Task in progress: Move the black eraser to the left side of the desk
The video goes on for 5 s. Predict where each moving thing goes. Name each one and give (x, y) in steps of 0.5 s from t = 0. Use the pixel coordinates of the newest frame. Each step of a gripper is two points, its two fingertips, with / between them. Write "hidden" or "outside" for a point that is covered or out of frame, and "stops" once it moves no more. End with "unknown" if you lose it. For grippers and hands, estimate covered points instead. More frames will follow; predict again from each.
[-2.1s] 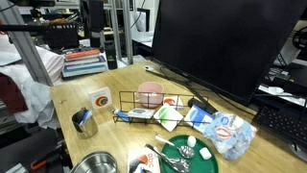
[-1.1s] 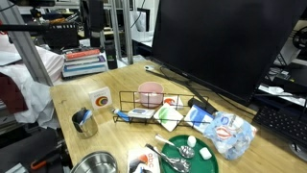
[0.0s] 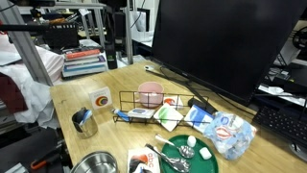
gripper: (119, 51)/(111, 42) (123, 51)/(115, 43) (126, 50)/(118, 42) (149, 45)/(144, 37) (165, 59)/(164, 51) (166, 58)/(166, 50) (166, 58)/(166, 50) (166, 58)/(166, 50) (171, 63)/(173, 55) (182, 78)/(186, 70) (186, 87)/(193, 80)

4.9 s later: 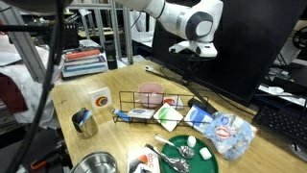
black eraser: (202, 107) (202, 107) (202, 107) (202, 107) (202, 107) (202, 107) (202, 107) (201, 100) (201, 83) (190, 62) (173, 52)
gripper: (185, 86)/(192, 79) (189, 94)/(198, 89) (189, 101)/(198, 97) (187, 103)/(196, 99) (188, 105)/(197, 101) (189, 106)/(198, 101) (191, 108)/(199, 104) (194, 108)/(199, 105) (197, 89)/(201, 85) (186, 62)/(190, 58) (170, 52)/(171, 48)

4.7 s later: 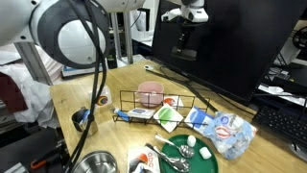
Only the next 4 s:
black eraser: (184, 53) (165, 51) (158, 52) (153, 55) (146, 61) (142, 67) (139, 73) (135, 80) (132, 84)
gripper: (180, 56)/(182, 52) (161, 52)/(162, 48) (155, 54)/(155, 51) (153, 55)/(153, 52) (143, 62)/(143, 60) (139, 70)/(138, 68) (138, 71)/(138, 69) (131, 81)/(131, 79) (130, 83)/(131, 81)

